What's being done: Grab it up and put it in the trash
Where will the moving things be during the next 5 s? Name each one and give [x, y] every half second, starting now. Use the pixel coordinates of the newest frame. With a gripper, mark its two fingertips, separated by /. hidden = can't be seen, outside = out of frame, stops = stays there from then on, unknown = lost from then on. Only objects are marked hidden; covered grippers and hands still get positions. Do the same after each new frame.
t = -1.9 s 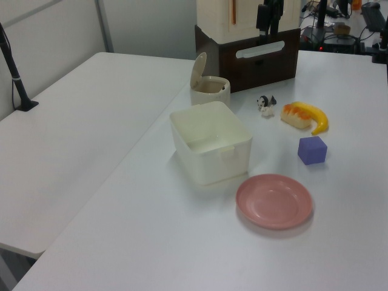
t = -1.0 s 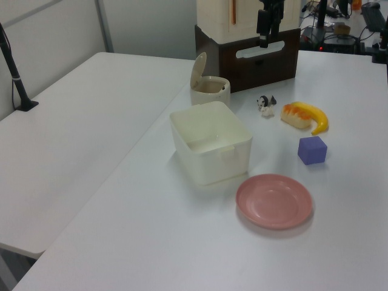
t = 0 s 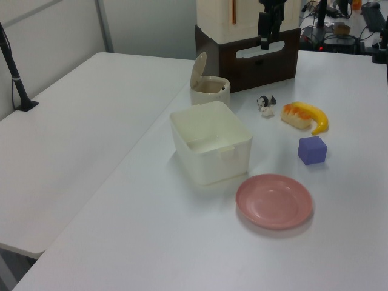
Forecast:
gripper: [275, 39]/[265, 49] [275, 43]/[266, 54] [275, 42]/[266, 53] [275, 42]/[266, 53] [275, 40]/[265, 51] [277, 51]/[268, 61] [275, 73]/[267, 85] [274, 87]/[266, 101] [270, 99]/[262, 113] [274, 103]/[266, 117] [274, 102]/[266, 115]

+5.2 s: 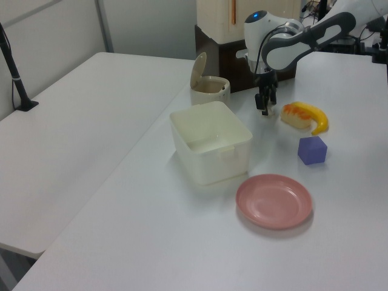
crumpled white paper: [267, 111] [267, 111] [267, 109] [261, 103] [253, 82] [236, 73] [215, 74] [209, 84] hidden hidden hidden
gripper: [273, 101]/[266, 114] [273, 106]/[268, 116] [272, 109]/[270, 113] [264, 102]/[262, 105] [257, 82]/[255, 86] [240, 68]/[238, 71] [219, 75]/[216, 78] [214, 82]/[208, 86] [222, 68]/[208, 80] [245, 71]/[233, 84] [266, 38]/[253, 51]

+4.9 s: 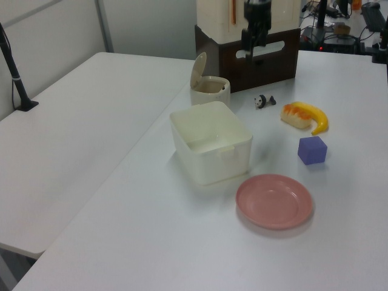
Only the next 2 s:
gripper: [262, 47]/[249, 60] [276, 21]/[263, 33] [276, 21]/[263, 30] [277, 28]/[263, 36] [278, 29]/[264, 37]

